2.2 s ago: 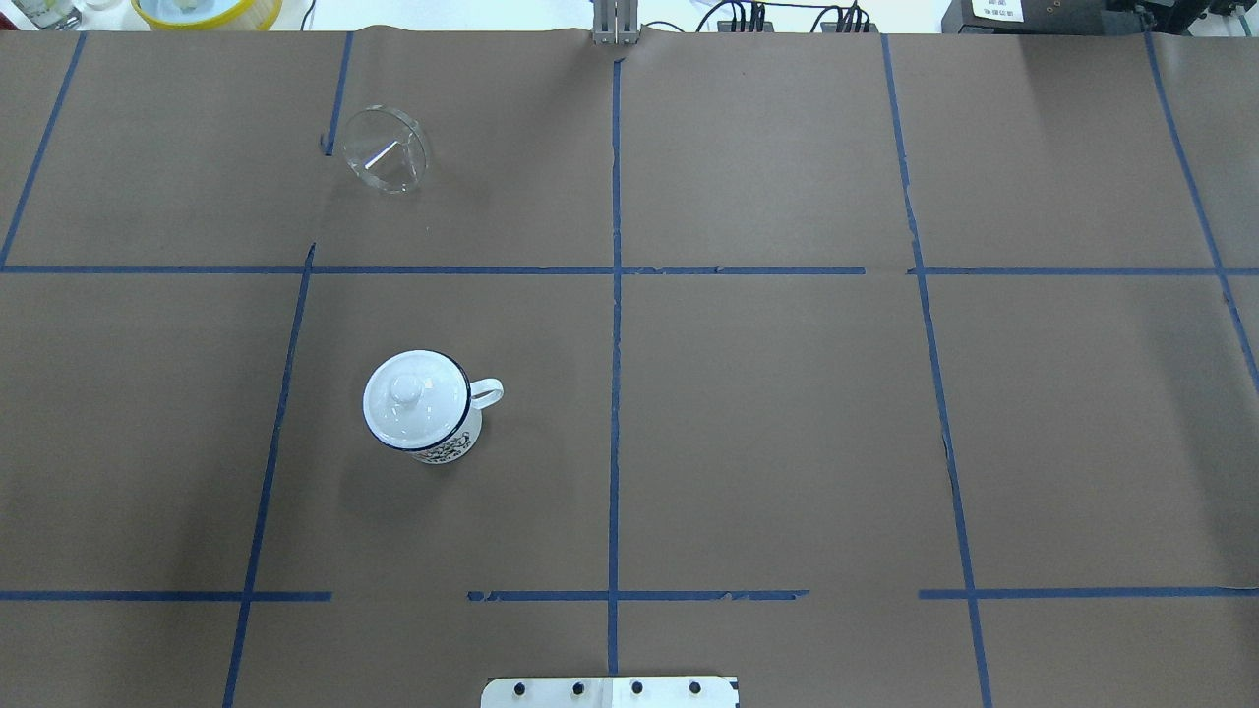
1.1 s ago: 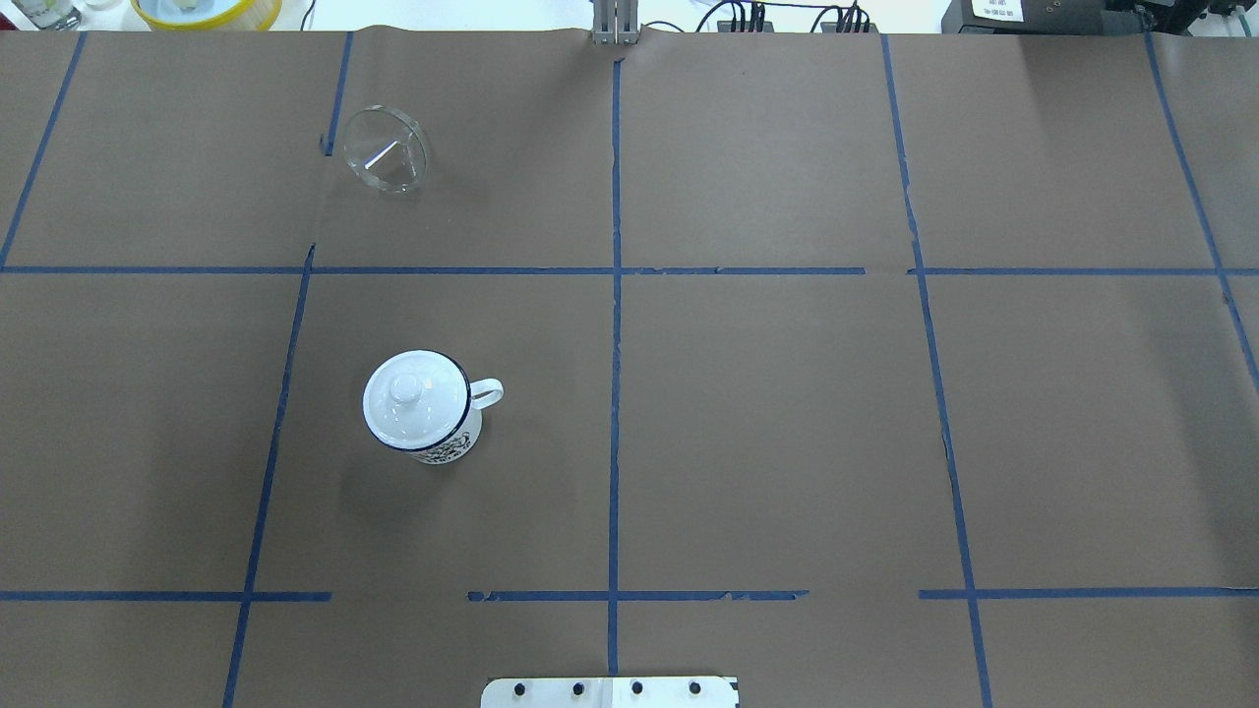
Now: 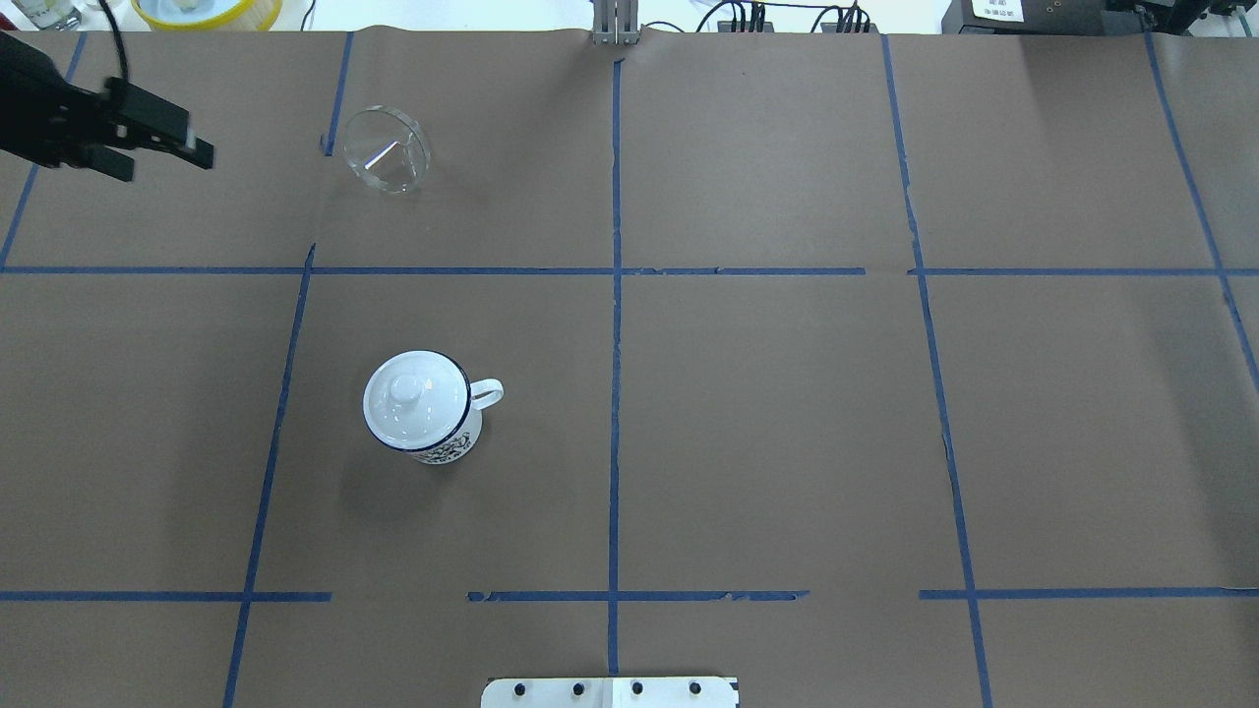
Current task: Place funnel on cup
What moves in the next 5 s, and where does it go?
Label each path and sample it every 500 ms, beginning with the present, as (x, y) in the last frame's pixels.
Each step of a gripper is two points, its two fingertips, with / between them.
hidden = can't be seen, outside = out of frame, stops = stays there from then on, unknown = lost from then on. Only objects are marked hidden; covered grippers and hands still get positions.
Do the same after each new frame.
robot's left gripper: (134, 172)/(209, 162) (306, 270)/(390, 252) (365, 348)/(448, 328) (369, 365)/(452, 347) (371, 373)/(454, 355) (367, 382)/(451, 365) (360, 389)/(443, 373) (363, 399)/(447, 383) (371, 405)/(450, 390) (390, 404)/(422, 398) (380, 400)/(412, 394)

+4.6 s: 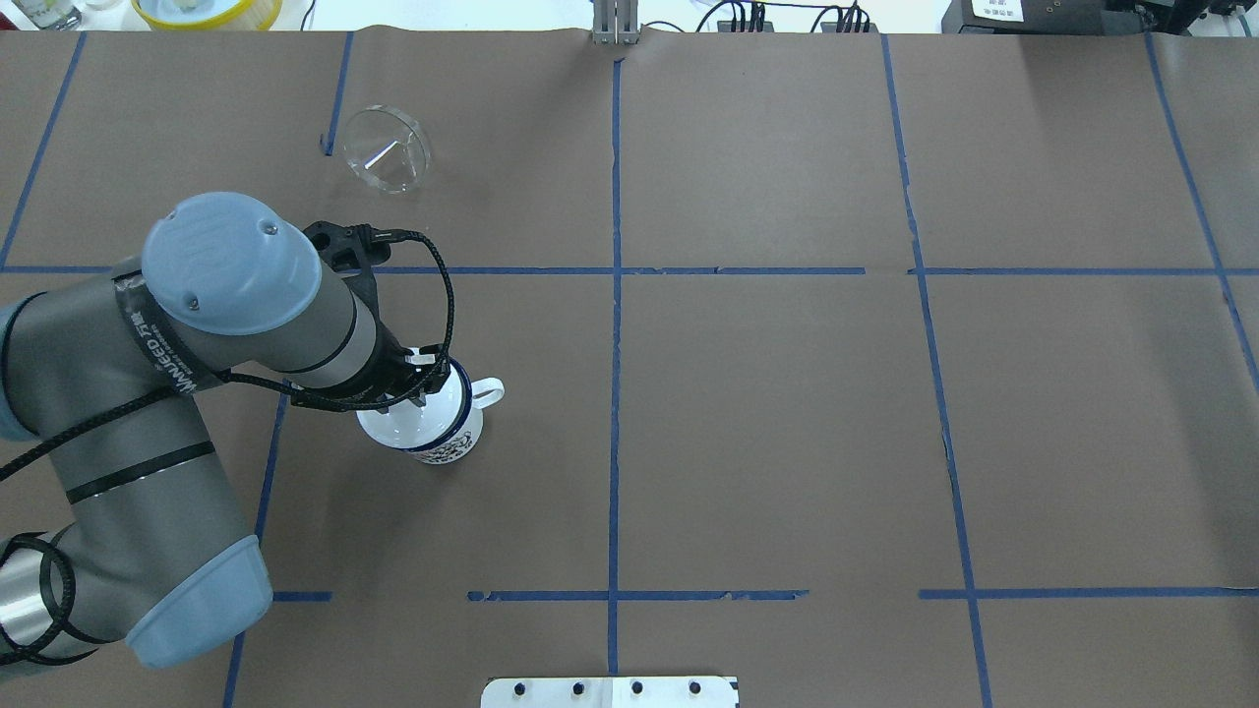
white round lid with knob: (409, 397) (387, 400) (290, 439) (301, 454) (309, 464) stops
robot's left gripper: (387, 404)/(418, 398) (373, 400)/(405, 394) (260, 446)/(294, 442) (275, 461)/(305, 458) (286, 472)/(314, 470) (278, 472)/(323, 468) (255, 402)/(334, 389) (258, 275)/(324, 231) (336, 192)/(360, 125) (370, 154)/(374, 83) (375, 151)/(377, 86)

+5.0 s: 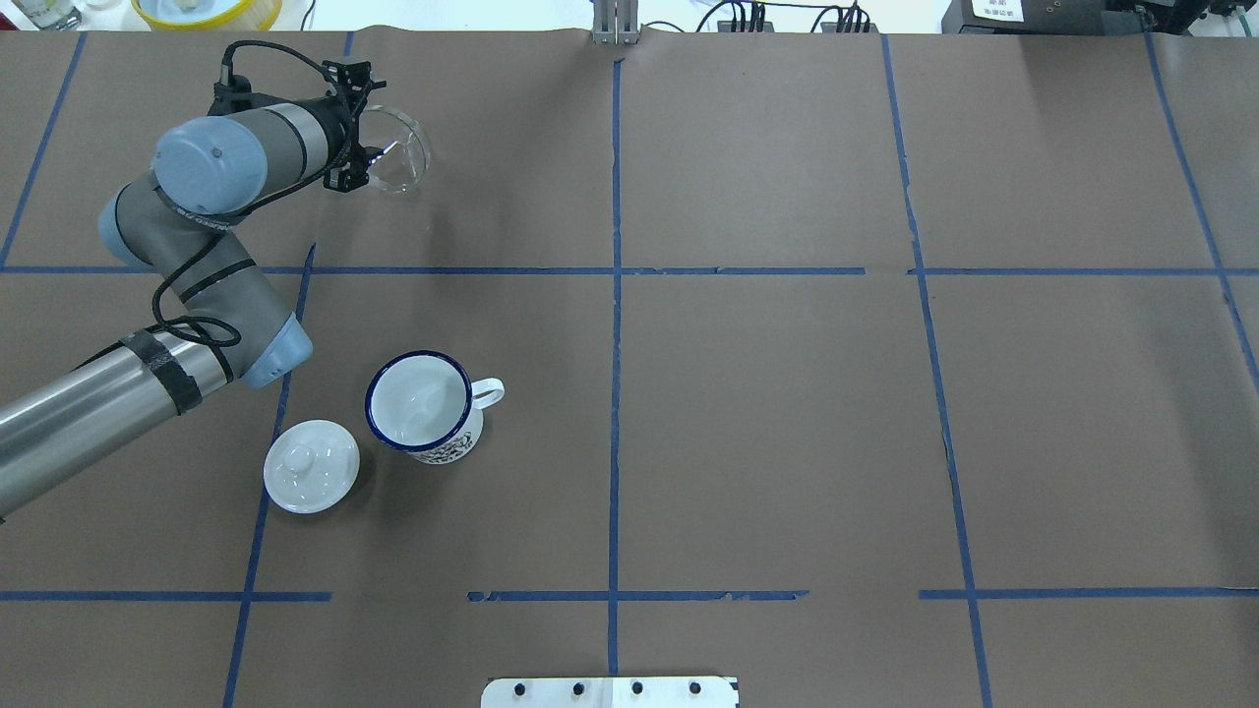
clear glass funnel: (388, 149) (388, 149) (376, 129) (376, 60) (351, 86) (336, 141) (360, 262) (384, 382) (398, 386) (406, 392) (411, 397)
robot's left gripper: (375, 150)/(377, 86) (381, 137)/(382, 97) (371, 87)/(371, 84) (367, 0)/outside outside (372, 97)/(374, 94) (400, 276)/(404, 274) (437, 357)/(440, 356) (447, 361)/(450, 359) (451, 365)/(454, 363) (443, 377)/(469, 366)

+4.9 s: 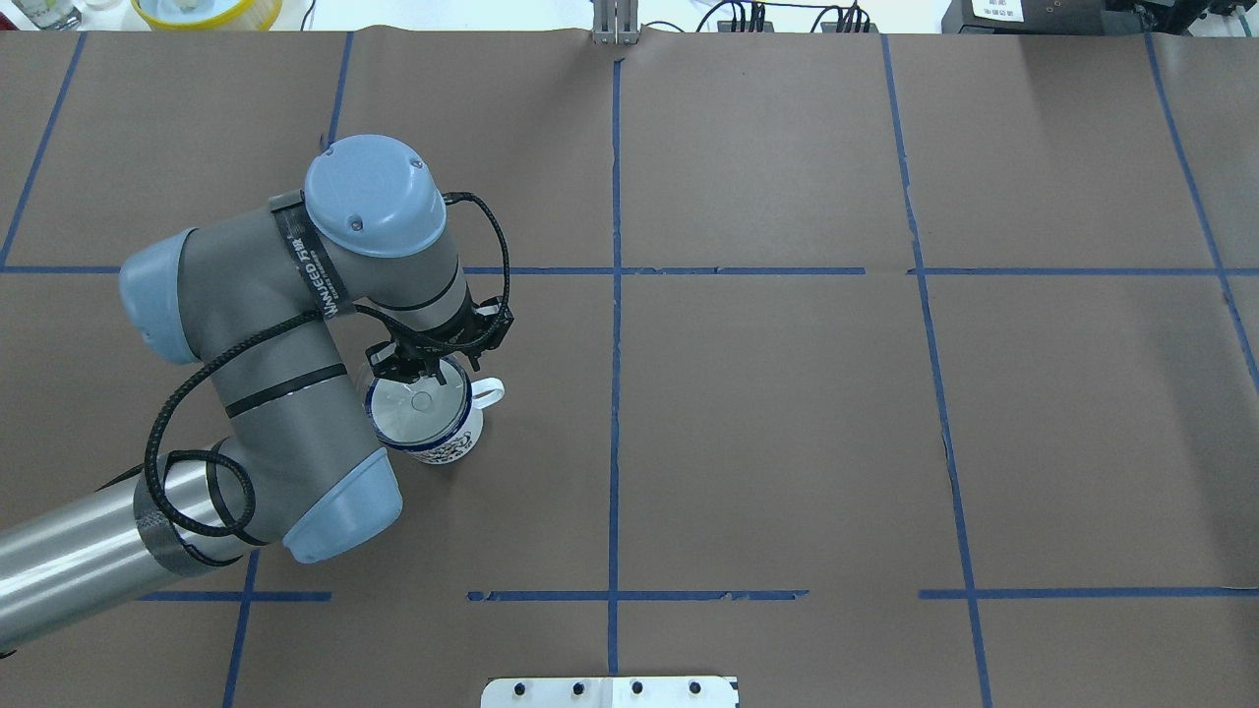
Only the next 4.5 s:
robot's left gripper: (448, 373)/(464, 367) (407, 374)/(475, 349) (225, 261)/(317, 254) outside/(22, 247) outside outside outside outside outside outside

